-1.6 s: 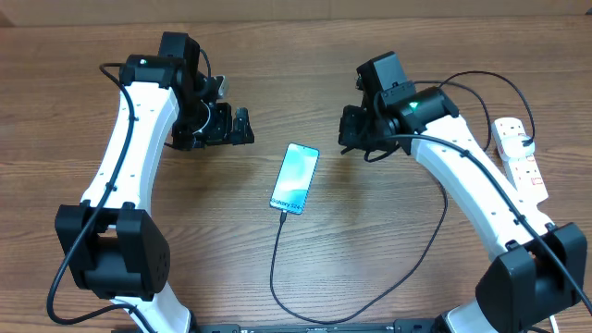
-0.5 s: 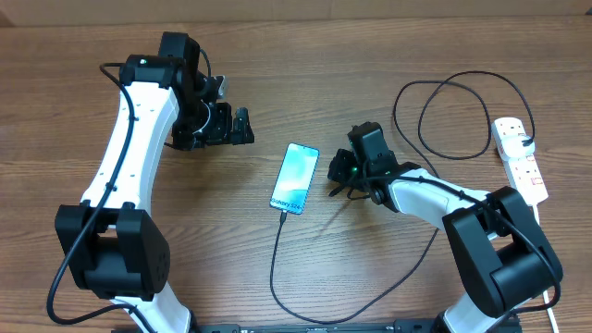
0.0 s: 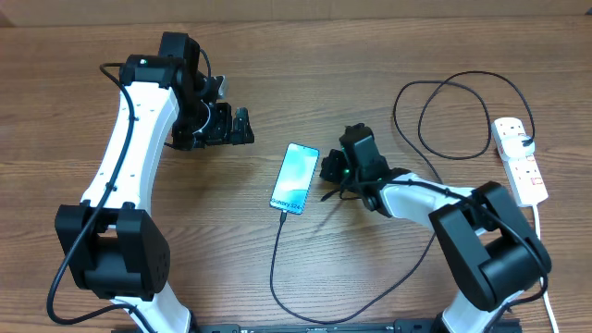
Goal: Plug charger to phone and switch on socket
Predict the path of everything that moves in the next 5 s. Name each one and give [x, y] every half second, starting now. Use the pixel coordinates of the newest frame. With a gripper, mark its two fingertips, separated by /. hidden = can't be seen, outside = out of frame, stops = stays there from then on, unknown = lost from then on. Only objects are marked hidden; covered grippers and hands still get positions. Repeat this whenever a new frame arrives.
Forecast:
robot's right gripper: [326, 164]/[326, 164] [319, 161]/[321, 161] [316, 158]/[318, 159] [314, 158]/[317, 159] [314, 159]/[316, 160] [313, 161]/[313, 161] [327, 183]/[327, 183] [342, 164]/[342, 164] [424, 167]/[424, 167] [495, 140]/[499, 142] [491, 135]/[535, 165]

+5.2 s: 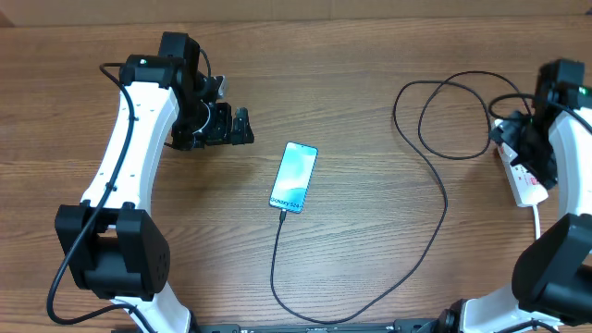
robot's right gripper: [504, 147]/[541, 180] [532, 168]/[557, 208] [546, 156]/[575, 193] [537, 160]/[569, 193] [540, 155]/[571, 189] [537, 158]/[567, 192] [535, 159]/[564, 193] [533, 159]/[561, 194] stops

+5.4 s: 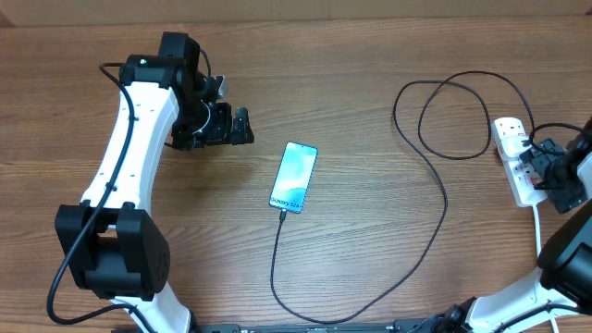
robot's left gripper: [207, 142]/[250, 139] [207, 142]/[250, 139] [207, 142]/[250, 139] [207, 142]/[250, 139] [207, 142]/[250, 139] [207, 142]/[250, 139] [206, 140]/[249, 137] [188, 127]/[240, 131] [163, 157]/[226, 172] [163, 173]/[225, 187] [160, 240]/[221, 260]
robot's right gripper: [528, 166]/[555, 202] [528, 160]/[553, 193] [453, 150]/[482, 167] [414, 156]/[453, 168] stops

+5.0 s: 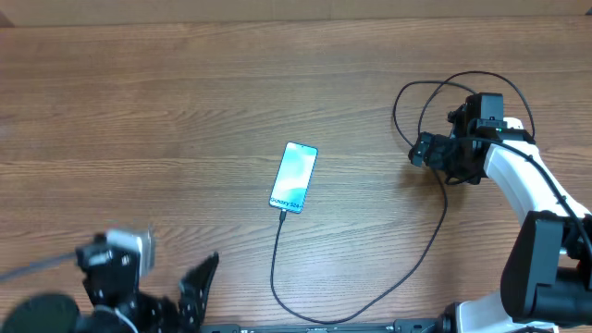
robot's left gripper: [160, 240]/[221, 260] [158, 241]/[220, 264] [123, 214]/[201, 239] [144, 187]/[212, 207] [161, 180]/[218, 192] [170, 192]/[219, 199] stops
robot's right gripper: [412, 155]/[451, 168] [412, 156]/[451, 168] [412, 156]/[451, 168] [412, 156]/[451, 168] [412, 156]/[451, 168] [412, 156]/[451, 169] [412, 156]/[451, 169] [412, 156]/[451, 169] [412, 156]/[451, 169] [412, 155]/[451, 168] [433, 125]/[477, 137]

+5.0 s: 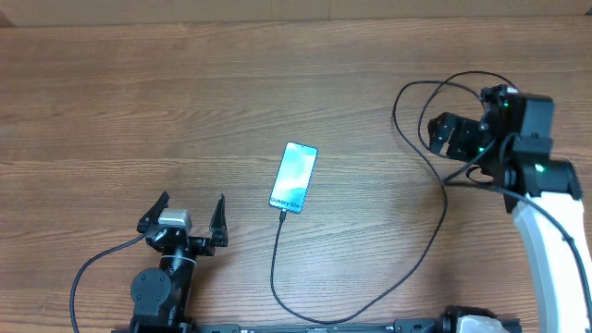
robot's right gripper: [433, 125]/[477, 137] [437, 132]/[482, 144] [420, 170]/[462, 177] [408, 195]/[448, 200] [408, 201]/[446, 207] [407, 208]/[445, 215] [399, 207]/[439, 206] [397, 197]/[439, 188] [403, 195]/[447, 183] stops

